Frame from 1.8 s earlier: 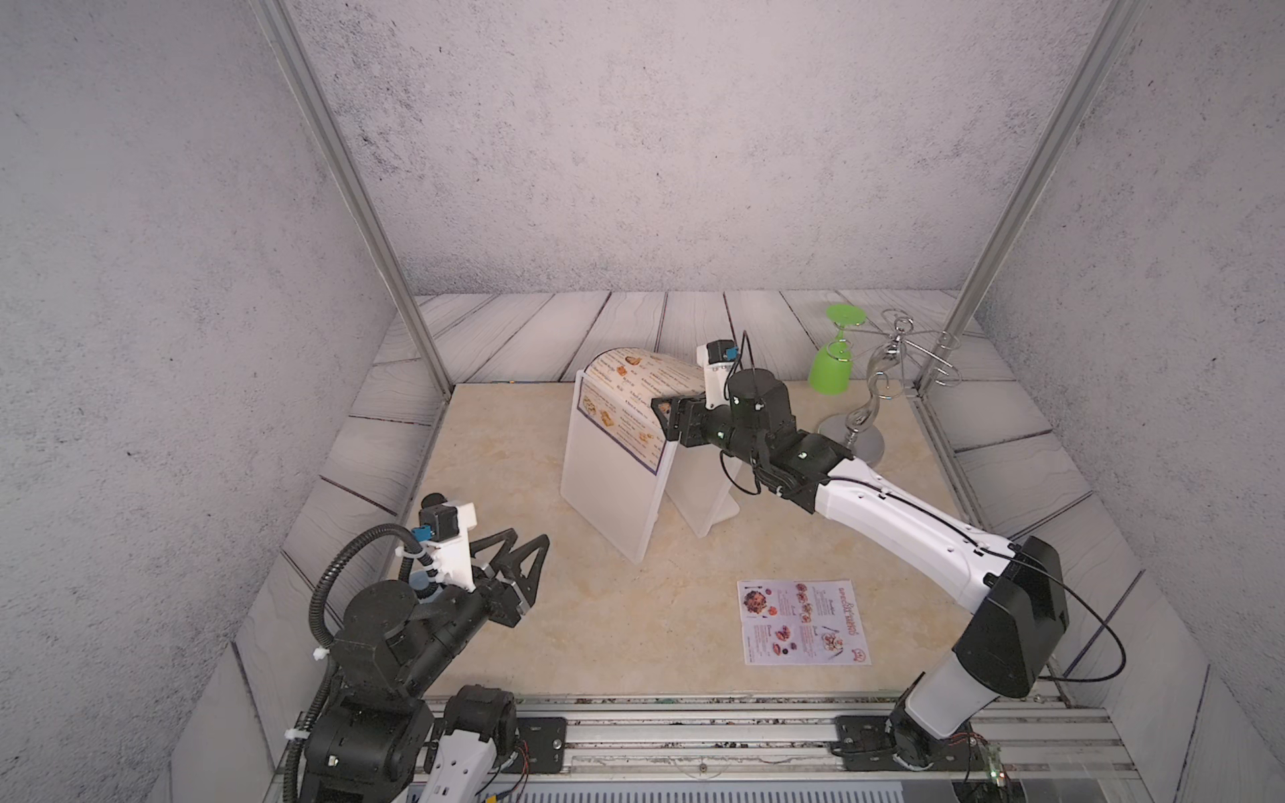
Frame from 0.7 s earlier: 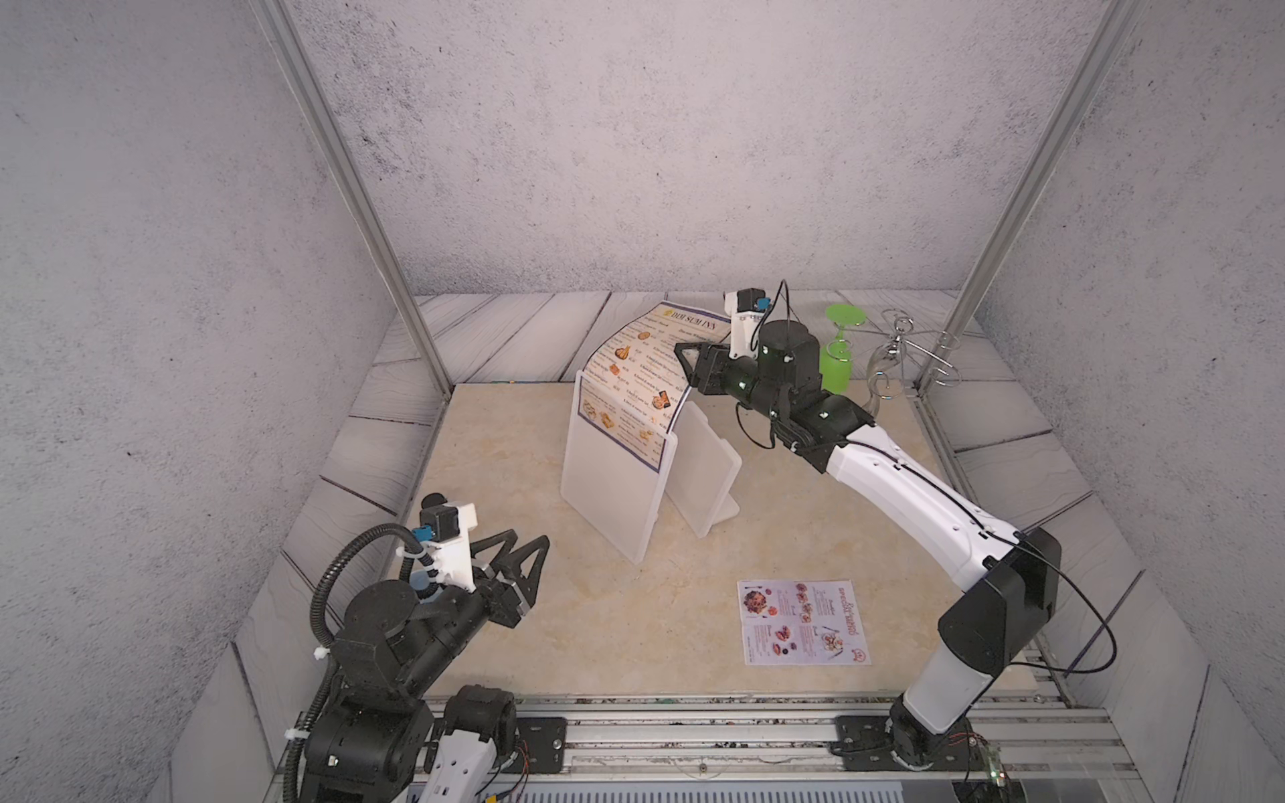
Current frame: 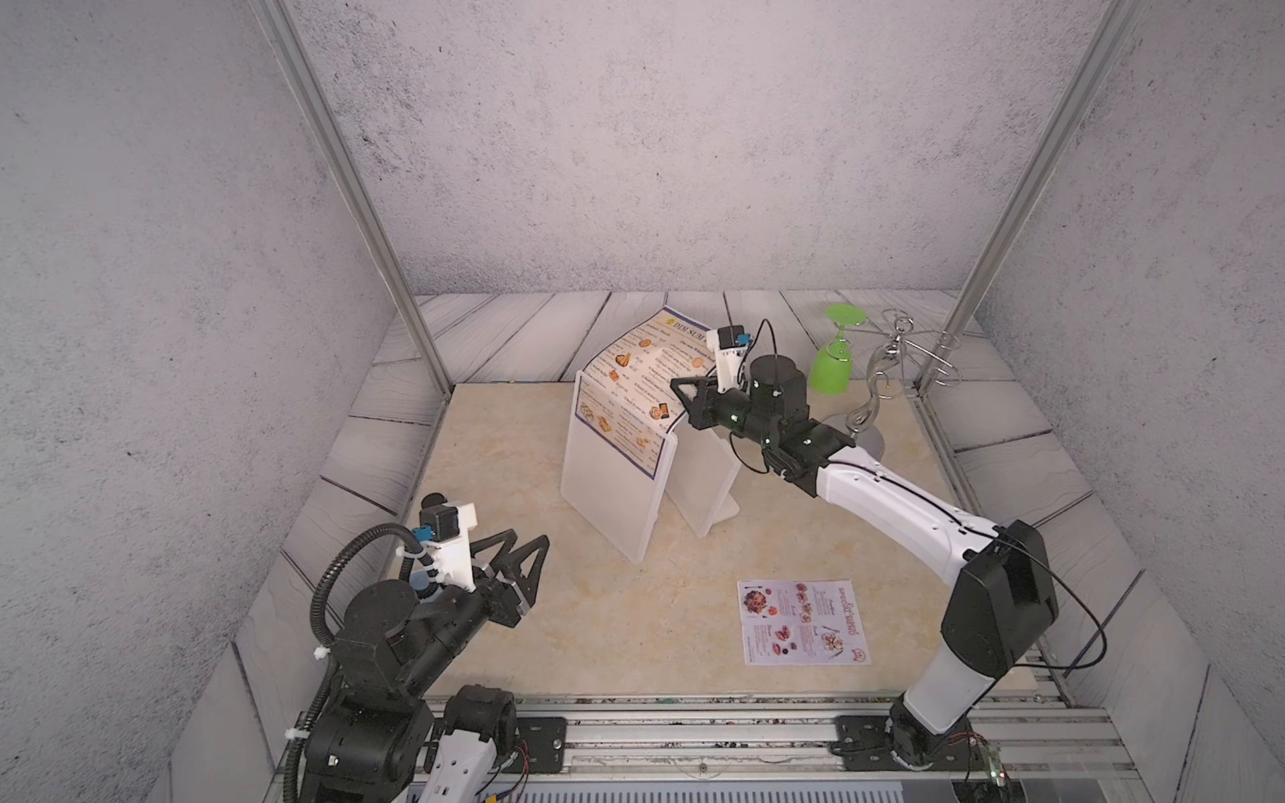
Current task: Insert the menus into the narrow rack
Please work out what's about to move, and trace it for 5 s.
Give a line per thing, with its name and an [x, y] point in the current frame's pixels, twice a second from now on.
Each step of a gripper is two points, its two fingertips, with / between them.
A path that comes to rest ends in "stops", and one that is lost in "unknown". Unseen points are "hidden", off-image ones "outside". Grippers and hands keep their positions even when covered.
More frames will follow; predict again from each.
blue-bordered dim sum menu: [642, 381] [642, 375] [642, 374] [642, 372] [640, 378] [636, 389] [632, 399] [630, 404] [628, 408] [626, 412] [624, 422]
robot's right gripper: [671, 383]/[676, 382] [671, 384]/[686, 379] [676, 358]/[696, 352] [686, 349]/[693, 347] [679, 361]/[682, 360] [671, 374]/[674, 373] [663, 386]/[666, 384] [654, 405]/[659, 402] [658, 380]/[673, 374] [664, 374]/[666, 373] [657, 389]/[657, 388]

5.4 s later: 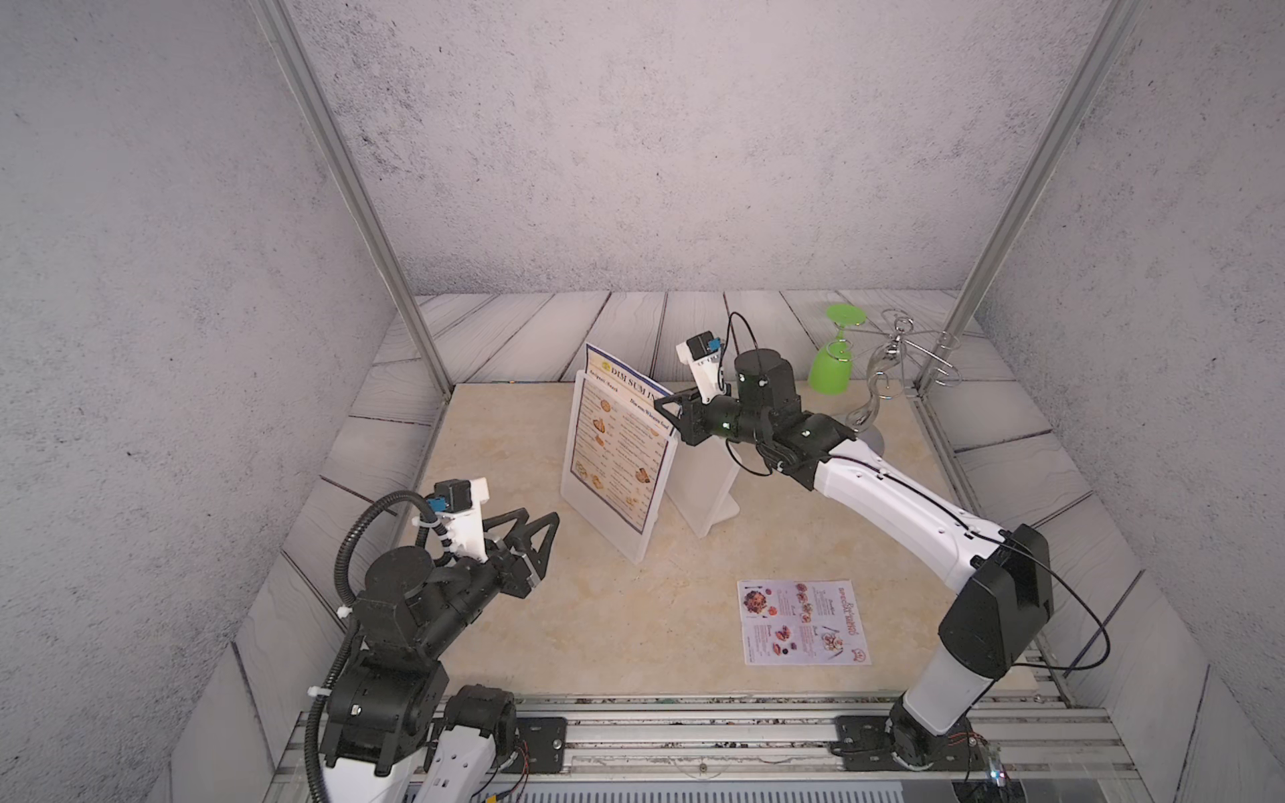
blue-bordered dim sum menu: [622, 438] [622, 438] [622, 443] [622, 445] [622, 448] [620, 453] [618, 458] stops
robot's left gripper: [528, 512]/[557, 516] [540, 437]/[569, 437] [585, 363]/[614, 367] [641, 346]/[669, 357] [638, 359]/[666, 371] [626, 374]/[655, 385] [624, 387]/[653, 398] [623, 400]/[651, 411] [620, 386]/[650, 397] [622, 443]/[667, 461] [658, 540]/[698, 559]
robot's right gripper: [654, 405]/[658, 403] [667, 401]/[689, 391] [727, 414]/[756, 404] [758, 440]/[790, 431] [765, 448]/[797, 439] [763, 452]/[795, 444] [762, 457]/[794, 449] [761, 458]/[793, 450] [761, 460]/[794, 452] [782, 499]/[818, 496] [805, 575]/[846, 584]

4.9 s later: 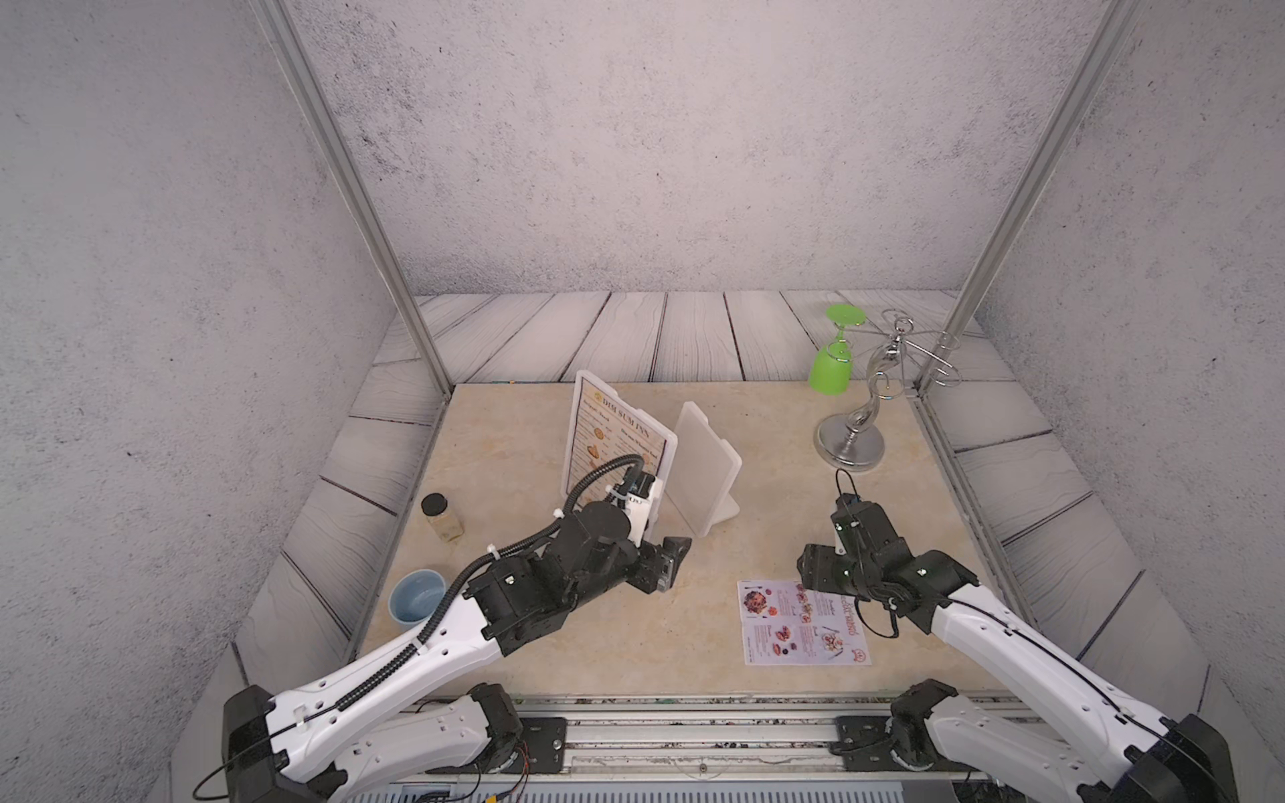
pink special menu: [801, 622] [801, 622] [801, 622] [771, 619] [756, 620] [747, 620] [747, 620] [747, 620] [746, 619] [745, 617] [750, 598]
robot's left gripper: [648, 522]/[689, 541] [687, 576]/[725, 596] [698, 595]/[733, 615] [694, 590]/[729, 610] [693, 599]/[724, 617] stops
robot's right gripper: [801, 563]/[839, 568] [824, 588]/[869, 609] [820, 603]/[863, 628] [796, 596]/[829, 616] [785, 603]/[811, 620] [778, 604]/[801, 620] [784, 599]/[811, 615] [778, 595]/[802, 609] [776, 590]/[798, 603] [776, 595]/[790, 605] [782, 597]/[782, 597]

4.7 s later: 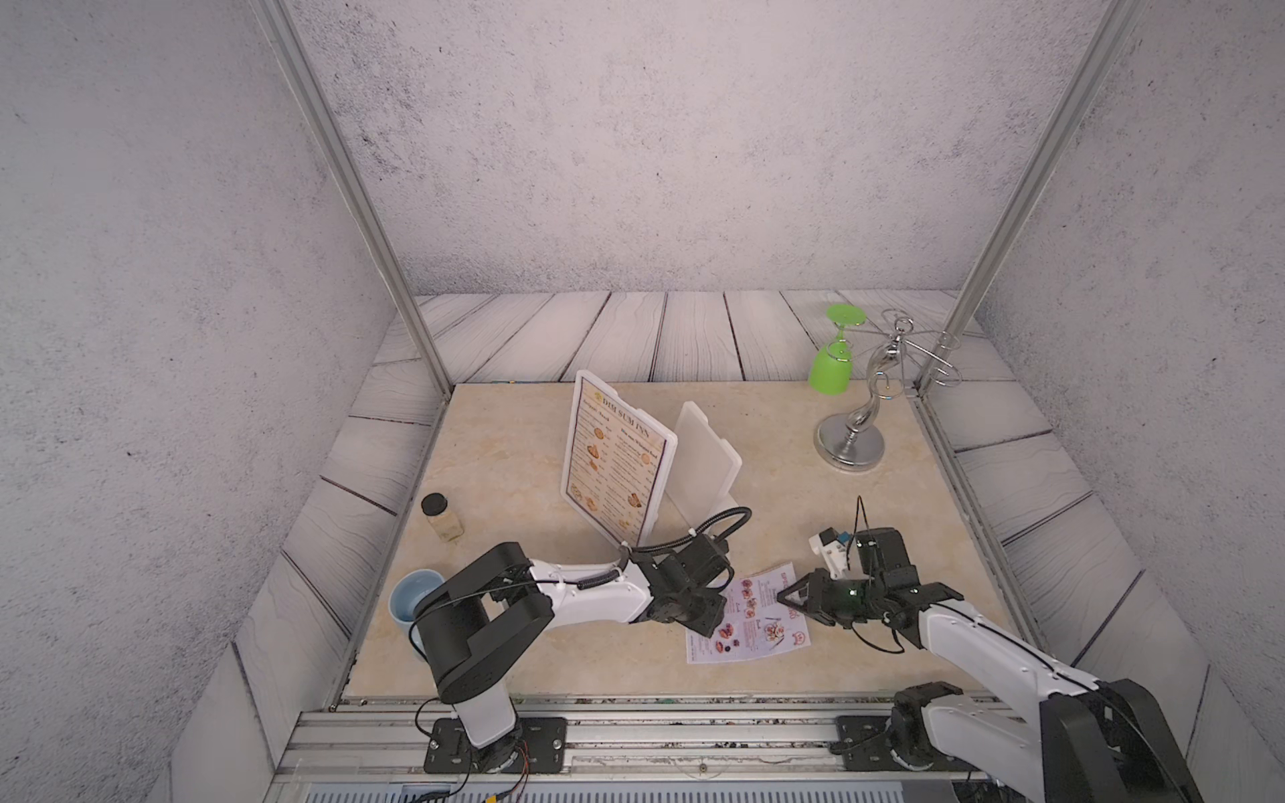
pink special menu: [745, 616] [753, 586] [783, 552] [760, 547] [736, 550] [729, 541] [710, 541] [701, 521] [702, 482] [707, 471] [714, 468]
robot's left gripper: [702, 608]/[723, 619] [699, 576]/[722, 589] [667, 510]/[700, 535] [674, 504]/[699, 546] [690, 499]/[709, 544] [703, 516]/[713, 548] [707, 534]/[708, 535] [698, 512]/[699, 513] [691, 468]/[691, 469] [693, 466]/[694, 467] [701, 461]/[702, 462]
robot's right gripper: [778, 598]/[784, 602] [787, 572]/[787, 572] [791, 542]/[791, 542] [771, 535]/[772, 534] [748, 533]/[749, 533] [743, 525]/[744, 524] [740, 519]/[740, 518] [743, 503]/[756, 483] [750, 503]/[770, 476] [734, 504]/[749, 474] [725, 512]/[733, 483]

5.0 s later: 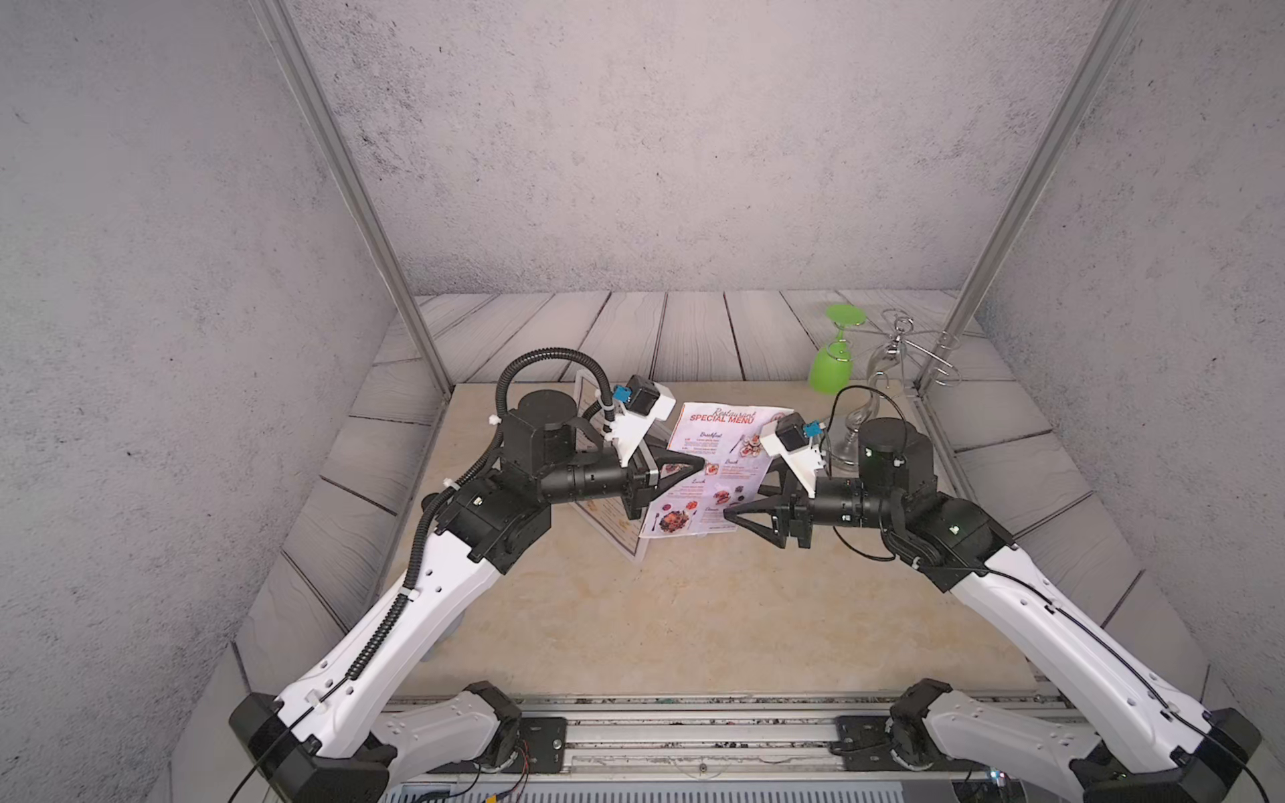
pink special menu: [715, 468] [709, 474] [709, 476] [709, 456] [727, 399] [739, 361] stops
robot's left gripper: [701, 461]/[701, 462] [697, 460]/[698, 461] [698, 462]/[699, 464] [658, 439]/[681, 463] [613, 465]/[642, 482] [608, 505]/[635, 517] stops
robot's right gripper: [725, 512]/[734, 483] [724, 507]/[728, 492] [721, 501]/[721, 500] [723, 483]/[723, 482] [739, 417]/[740, 417] [743, 380]/[743, 380] [737, 371]/[738, 371] [733, 378]/[733, 378] [732, 382]/[732, 382] stops

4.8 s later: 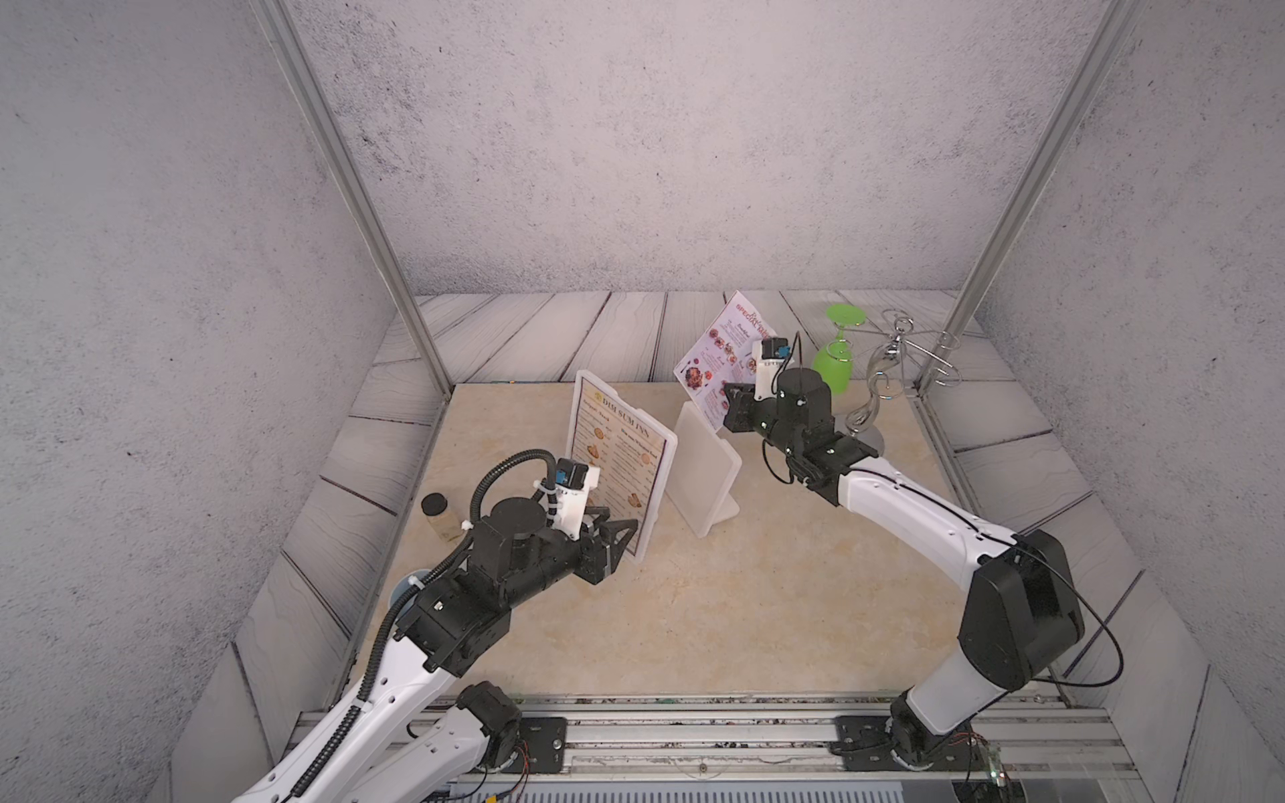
pink special menu: [729, 363] [733, 370] [737, 376] [740, 383] [741, 391] [740, 397] [733, 404] [729, 408] [727, 412] [721, 420] [721, 421]
robot's right gripper: [727, 386]/[727, 386] [726, 392]/[726, 392] [727, 406]/[728, 406] [738, 407]/[738, 407] [737, 417]/[738, 417] [735, 424]/[736, 424] [729, 426]/[729, 426] [723, 431]/[724, 431] [720, 429]/[731, 427] [724, 426]/[737, 425] [730, 402]/[746, 399]

